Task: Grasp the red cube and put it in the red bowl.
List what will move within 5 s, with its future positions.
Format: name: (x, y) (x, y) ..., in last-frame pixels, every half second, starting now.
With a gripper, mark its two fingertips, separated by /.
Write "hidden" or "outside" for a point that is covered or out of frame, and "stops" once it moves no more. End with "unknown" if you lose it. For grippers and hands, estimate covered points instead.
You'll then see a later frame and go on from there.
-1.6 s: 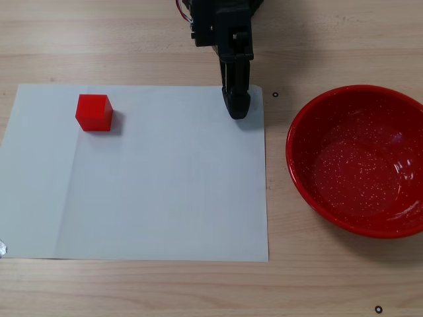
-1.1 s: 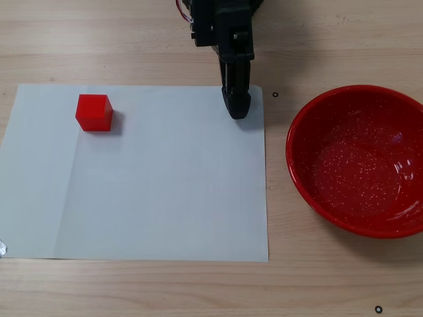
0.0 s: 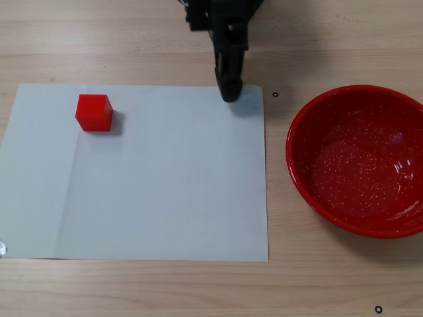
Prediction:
black robot gripper: (231, 100)/(229, 95) (203, 83)/(203, 79) (172, 71)/(174, 66) (137, 64)/(140, 59) (106, 76)/(113, 57) (87, 100)/(98, 56) (78, 120)/(92, 62) (79, 133)/(92, 72) (84, 143)/(95, 83) (89, 151)/(98, 92) (92, 147)/(99, 97)

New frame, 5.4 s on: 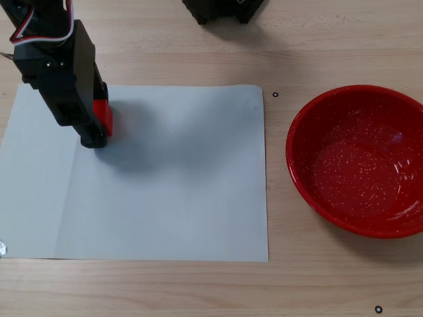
red cube: (94, 118) (86, 111) (109, 110) (181, 118) (265, 116) (347, 99) (375, 108) (370, 160) (367, 179) stops
black robot gripper: (94, 144)/(100, 101) (85, 138)/(93, 93) (112, 138)/(114, 91) (192, 147)/(175, 96) (285, 143)/(249, 97) (372, 122)/(324, 90) (401, 113)/(351, 87) (399, 122)/(347, 93) (374, 126)/(333, 102) (335, 127)/(313, 112) (278, 109)/(271, 100)

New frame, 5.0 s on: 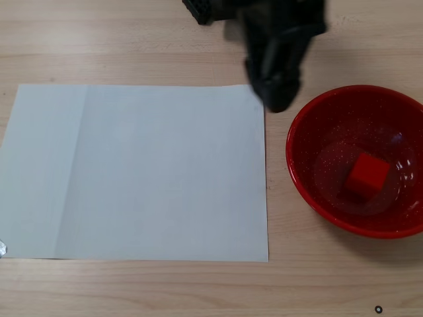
black robot gripper: (278, 109)/(271, 100) (230, 110)/(227, 103) (215, 104)/(214, 98) (221, 116)/(219, 110) (226, 128)/(224, 122) (230, 132)/(229, 127) (233, 125)/(232, 119) (236, 117)/(235, 112) stops

